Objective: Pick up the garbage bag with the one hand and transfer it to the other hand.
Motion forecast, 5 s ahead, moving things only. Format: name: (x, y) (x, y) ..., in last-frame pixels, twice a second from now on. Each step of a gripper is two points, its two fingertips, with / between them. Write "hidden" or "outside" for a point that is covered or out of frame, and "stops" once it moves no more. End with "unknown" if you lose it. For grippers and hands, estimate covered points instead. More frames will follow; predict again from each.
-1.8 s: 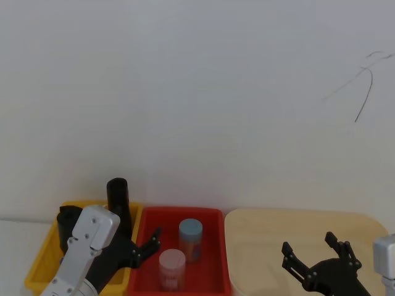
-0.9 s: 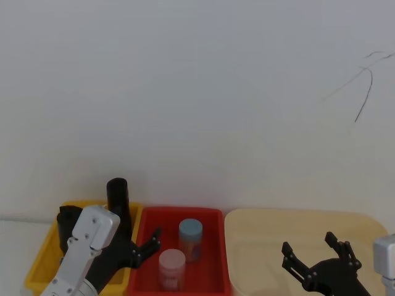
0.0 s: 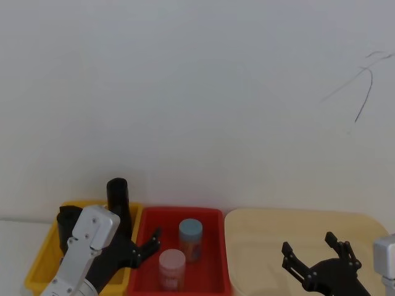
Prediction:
robot's left gripper: (120, 209)/(158, 230) (120, 209)/(158, 230) (120, 209)/(158, 231) (110, 215)/(145, 241) (75, 222)/(110, 248) (47, 221)/(82, 244) (28, 226)/(64, 247) (25, 228)/(60, 248) (37, 228)/(70, 246) (50, 230)/(83, 247) (60, 225)/(93, 242)

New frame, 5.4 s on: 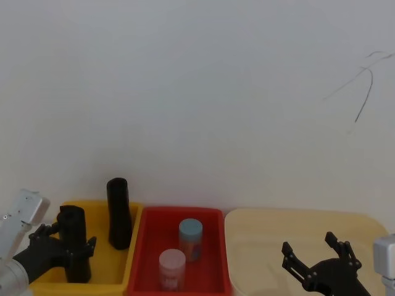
black garbage bag roll: (74, 245) (74, 244) (74, 244) (76, 244) (78, 237) (78, 220) (98, 203) (123, 186) (148, 196) (172, 213) (197, 230)
robot's left gripper: (61, 224)/(94, 240) (66, 223)/(99, 239) (70, 219)/(102, 236) (75, 220)/(98, 232) (79, 222)/(94, 229) (79, 202)/(94, 210) (88, 159)/(103, 168) (121, 154)/(135, 163) (171, 179)/(183, 190) (197, 198)/(208, 210) (204, 204)/(215, 216)
robot's right gripper: (284, 244)/(326, 234) (284, 244)/(326, 234) (284, 244)/(326, 234) (284, 244)/(326, 234) (284, 244)/(326, 234) (284, 244)/(326, 234) (284, 244)/(326, 234) (284, 244)/(326, 234) (284, 244)/(326, 234) (278, 250)/(318, 237) (255, 260)/(291, 240)

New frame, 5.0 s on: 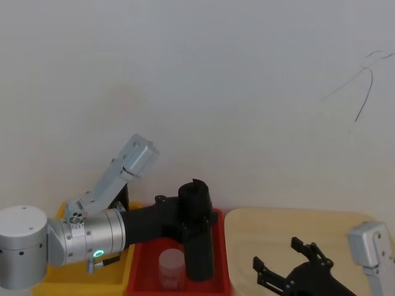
black garbage bag roll: (197, 230) (199, 232) (199, 232) (199, 232) (199, 232) (199, 232) (199, 232) (200, 232) (204, 229) (221, 219) (246, 214)
robot's left gripper: (204, 204)/(215, 216) (206, 206)/(217, 218) (207, 206)/(218, 219) (207, 207)/(218, 219) (207, 207)/(218, 219) (207, 207)/(218, 219) (207, 206)/(218, 219) (207, 206)/(218, 219) (206, 204)/(221, 221) (199, 200)/(223, 228) (184, 195)/(209, 221)
robot's right gripper: (255, 260)/(291, 240) (230, 260)/(263, 237) (207, 259)/(239, 236) (187, 261)/(219, 237) (178, 259)/(209, 237) (182, 253)/(212, 234) (176, 253)/(206, 233) (178, 249)/(196, 237) (182, 245)/(199, 235) (199, 232)/(217, 224) (226, 225)/(245, 219)

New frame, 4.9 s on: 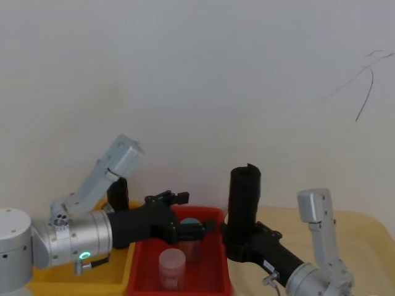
black garbage bag roll: (242, 213) (264, 220) (262, 260) (254, 266) stops
robot's left gripper: (188, 197)/(213, 224) (165, 182)/(192, 204) (140, 171)/(170, 189) (130, 168)/(162, 185) (123, 185)/(155, 200) (112, 207)/(144, 221) (108, 215)/(140, 227) stops
robot's right gripper: (221, 225)/(240, 219) (245, 230)/(264, 225) (250, 236)/(282, 228) (252, 238)/(287, 228) (237, 235)/(272, 223) (210, 240)/(243, 222) (184, 257)/(215, 234) (167, 258)/(196, 234) (158, 268)/(185, 243) (158, 266)/(185, 242) (155, 270)/(182, 246)

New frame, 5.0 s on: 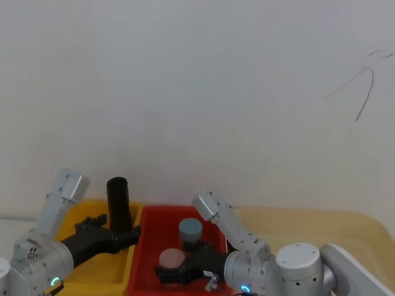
pink-lidded toothpick jar: (172, 270) (172, 270) (170, 270) (173, 265) (194, 231) (234, 212) (269, 224) (299, 257) (306, 266) stops
robot's left gripper: (106, 217)/(139, 230) (106, 217)/(139, 230) (106, 217)/(139, 230) (106, 217)/(139, 230) (106, 217)/(139, 230) (106, 217)/(139, 230) (106, 217)/(139, 230) (106, 217)/(139, 230) (107, 217)/(140, 230) (127, 214)/(157, 230) (156, 211)/(183, 232)
robot's right gripper: (155, 270)/(182, 246) (154, 271)/(179, 248) (157, 267)/(174, 252) (160, 258)/(177, 243) (180, 222)/(199, 209) (224, 198)/(246, 187) (261, 212)/(284, 205) (271, 227)/(300, 218) (271, 230)/(306, 221) (263, 214)/(300, 204) (244, 206)/(281, 192)

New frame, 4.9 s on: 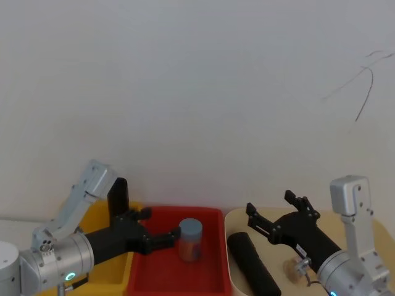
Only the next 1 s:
robot's left gripper: (150, 212)/(178, 231) (171, 211)/(196, 235) (177, 211)/(201, 236)
robot's right gripper: (248, 206)/(284, 192) (223, 211)/(259, 191) (214, 215)/(250, 192)

